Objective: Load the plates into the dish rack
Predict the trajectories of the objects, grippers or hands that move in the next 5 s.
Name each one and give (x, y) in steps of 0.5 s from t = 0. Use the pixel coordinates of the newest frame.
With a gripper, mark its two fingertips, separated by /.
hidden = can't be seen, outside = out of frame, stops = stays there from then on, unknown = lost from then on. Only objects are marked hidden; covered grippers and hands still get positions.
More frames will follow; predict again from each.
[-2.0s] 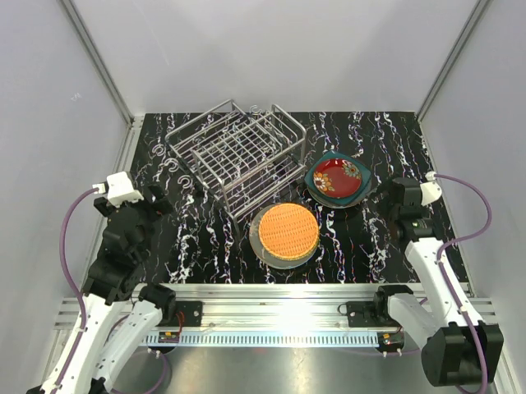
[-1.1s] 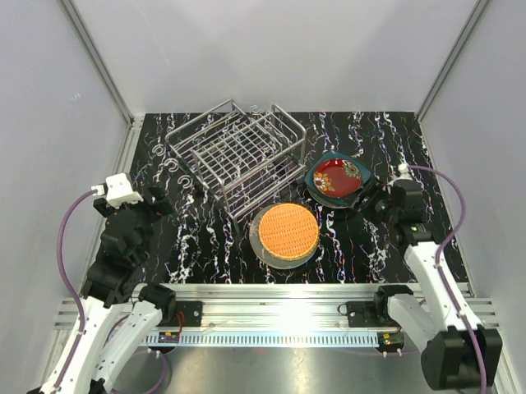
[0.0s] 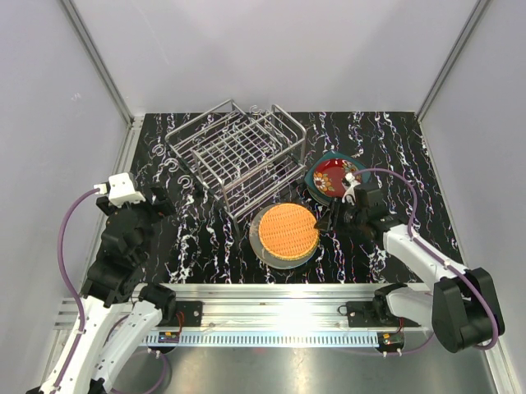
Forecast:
orange woven plate: (288, 231) (288, 231) (291, 230) (291, 230) (291, 229) (285, 230) (279, 231) (277, 231) (274, 232) (279, 230) (289, 223)
yellow bamboo plate with green rim: (288, 233) (288, 233) (290, 232) (291, 232) (290, 232) (287, 231) (284, 230) stops
robot's right gripper: (316, 226)/(322, 227) (314, 229)/(322, 230) (319, 226)/(321, 226) (321, 225)/(321, 225) (319, 223)/(319, 223) (311, 221)/(311, 221) (306, 227)/(308, 228) (300, 226)/(306, 229) (298, 226)/(300, 228) (305, 225)/(305, 225) (313, 211)/(313, 211)

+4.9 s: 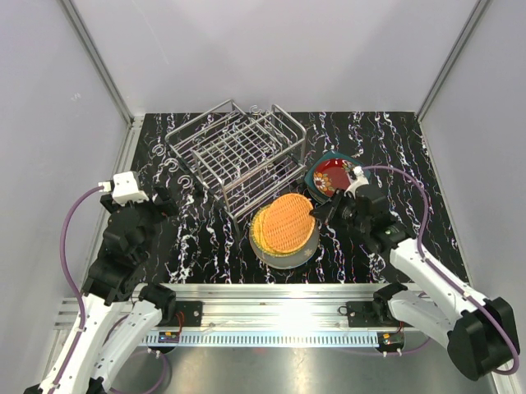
orange woven plate: (288, 223) (293, 224) (296, 228) (296, 230) (297, 231) (298, 230) (299, 230) (302, 229) (311, 199) (303, 164) (260, 140)
robot's left gripper: (135, 194)/(169, 187) (147, 192)/(179, 188) (214, 201)/(222, 204) (264, 242)/(265, 243) (270, 240)/(270, 240) (276, 238)/(276, 238) (277, 238)/(277, 238) (269, 231)/(282, 238) (231, 179)/(261, 193) (175, 179)/(210, 185) (141, 187)/(178, 184)
robot's right gripper: (311, 212)/(312, 213) (315, 213)/(316, 213) (320, 219)/(320, 219) (320, 223)/(320, 223) (322, 224)/(323, 224) (321, 227)/(323, 228) (310, 233)/(313, 234) (315, 233)/(315, 233) (326, 205)/(326, 205) (325, 173)/(325, 173) (274, 136)/(275, 136)

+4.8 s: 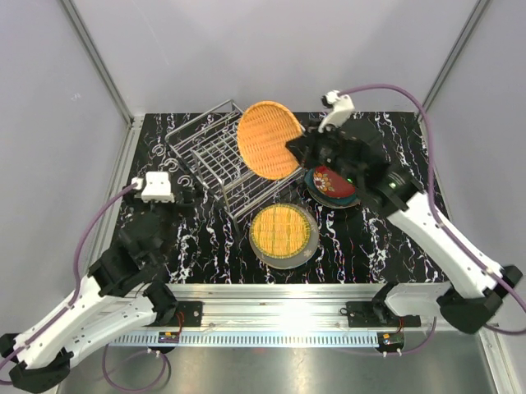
orange woven plate: (270, 140) (239, 138) (225, 144) (215, 150) (208, 152) (205, 152) (205, 154) (207, 154) (208, 155) stops
robot's right gripper: (289, 143)/(290, 143) (252, 139)/(252, 139) (241, 144)/(241, 144) (228, 152)/(229, 152) (222, 151)/(222, 151) (218, 152)/(219, 152) (215, 154)/(219, 152) (215, 158)/(219, 156) (211, 163)/(218, 159) (208, 170)/(217, 164) (209, 174)/(222, 166)

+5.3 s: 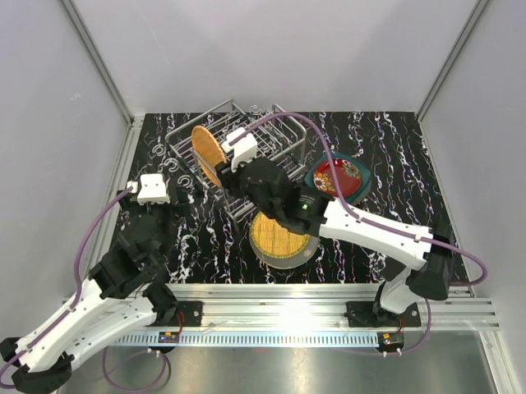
yellow bamboo plate with green rim: (280, 231) (280, 231) (280, 231) (280, 231) (280, 231) (280, 231) (283, 230) (287, 225) (288, 200) (284, 170) (264, 163)
robot's right gripper: (218, 174)/(233, 164) (271, 201)/(282, 197) (307, 224)/(318, 227) (303, 231)/(313, 235) (302, 230)/(311, 235) (302, 229)/(308, 233) (306, 230)/(307, 231) (309, 222)/(310, 222) (313, 193)/(314, 193) (312, 160)/(313, 160) (277, 153)/(277, 153)

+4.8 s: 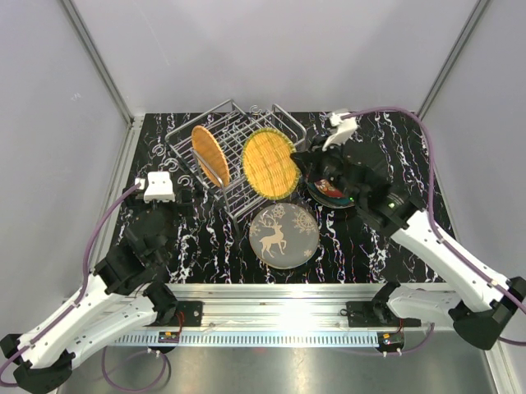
yellow bamboo plate with green rim: (270, 163) (257, 163) (245, 159) (234, 153) (226, 150) (221, 148) (219, 149) stops
robot's right gripper: (293, 154)/(294, 153) (272, 151)/(273, 151) (258, 147)/(258, 147) (243, 139)/(244, 139) (232, 134)/(233, 134) (227, 134)/(230, 132) (225, 137)/(231, 133) (230, 149)/(232, 148) stops

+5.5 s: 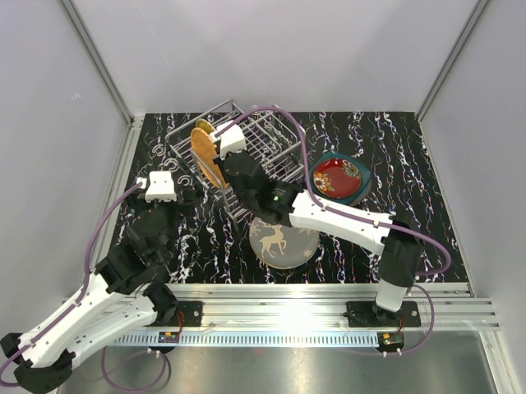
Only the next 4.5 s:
robot's left gripper: (147, 188)/(183, 186) (148, 188)/(184, 186) (148, 188)/(185, 186) (148, 188)/(184, 186) (149, 187)/(185, 186) (150, 187)/(186, 186) (184, 188)/(217, 190) (209, 200)/(238, 201) (206, 200)/(233, 197) (194, 197)/(220, 191)
robot's right gripper: (226, 154)/(227, 153) (227, 155)/(228, 154) (229, 156)/(230, 156) (231, 159)/(232, 159) (234, 170)/(243, 166) (240, 163)/(259, 156) (283, 187)/(302, 181) (305, 199)/(322, 197) (309, 201)/(326, 199) (309, 204)/(325, 203)

